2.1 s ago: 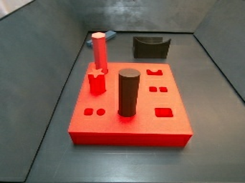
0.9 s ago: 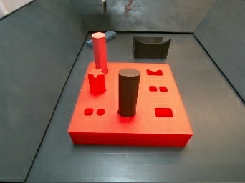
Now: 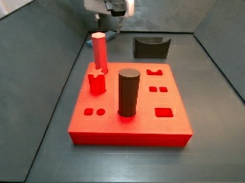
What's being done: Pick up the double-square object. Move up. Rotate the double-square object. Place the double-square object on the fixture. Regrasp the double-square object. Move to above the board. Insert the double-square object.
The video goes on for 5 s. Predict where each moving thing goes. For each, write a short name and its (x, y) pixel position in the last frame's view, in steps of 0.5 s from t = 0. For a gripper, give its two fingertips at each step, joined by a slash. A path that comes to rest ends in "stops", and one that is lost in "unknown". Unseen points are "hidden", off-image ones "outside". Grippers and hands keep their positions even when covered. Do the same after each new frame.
blue double-square block: (102, 39) (102, 39) (102, 39) (102, 38) (103, 37) (103, 36) (102, 30) (102, 25) (101, 24) (99, 24) (98, 24)
gripper: (118, 33)/(101, 29) (117, 34)/(101, 31) (117, 39)/(101, 35) (113, 38)/(104, 36) (113, 37)/(106, 35) (113, 36)/(106, 35) (114, 29)/(106, 28) (115, 24)/(107, 23) (115, 23)/(107, 23) (114, 24)/(107, 22) (113, 25)/(109, 22)

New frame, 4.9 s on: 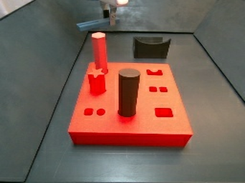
blue double-square block: (98, 24) (98, 23) (98, 21) (101, 20) (104, 19) (107, 18) (109, 16) (109, 24) (110, 33) (111, 40) (111, 41)
gripper: (113, 25)/(108, 22) (111, 25)/(110, 22) (110, 25)/(112, 22) (108, 25)/(113, 22) (107, 24)/(114, 22) (106, 24)/(115, 23) (106, 24)/(116, 23) (105, 30)/(115, 30) (106, 39)/(115, 39) (106, 46)/(115, 45) (101, 42)/(121, 41)

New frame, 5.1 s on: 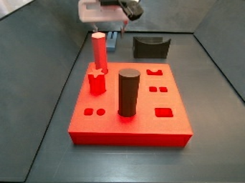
gripper: (101, 39)/(121, 38) (100, 28)/(122, 27) (100, 27)/(121, 24) (101, 29)/(119, 24) (104, 30)/(117, 23) (108, 30)/(113, 23) (112, 30)/(110, 23) (115, 29)/(106, 23) (119, 28)/(103, 24) (121, 27)/(101, 25) (121, 26)/(100, 26)

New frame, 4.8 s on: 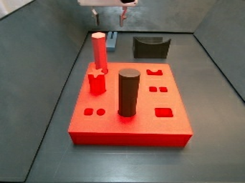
blue double-square block: (111, 41) (111, 41) (111, 41) (111, 41) (111, 40) (111, 30) (110, 19) (109, 10) (110, 3) (116, 0) (127, 0)
gripper: (121, 26)/(100, 26) (121, 27)/(99, 28) (120, 38)/(100, 38) (120, 45)/(101, 45) (116, 46)/(107, 46) (116, 36)/(106, 36) (116, 25)/(106, 26) (116, 14)/(106, 14) (116, 0)/(105, 1) outside outside

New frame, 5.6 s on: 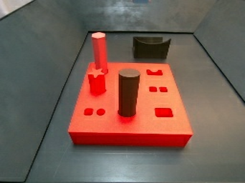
blue double-square block: (139, 0) (148, 4) (154, 8) (153, 13) (152, 24) (152, 36) (152, 39) (152, 41) stops
gripper: (148, 2)/(136, 2) (159, 8)/(146, 8) (164, 8)/(151, 8) (164, 7)/(152, 7) (161, 24)/(149, 24) (165, 39)/(143, 38) (171, 25)/(144, 25) (175, 4)/(146, 4) outside outside outside

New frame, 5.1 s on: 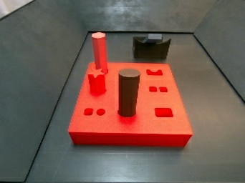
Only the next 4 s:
blue double-square block: (152, 42) (152, 42) (152, 42) (152, 42) (152, 42) (152, 41) (153, 34) (154, 28) (154, 24)
gripper: outside outside outside outside outside (170, 21)/(144, 22) (167, 38)/(143, 39) (160, 41)/(149, 42) (164, 20)/(152, 20)

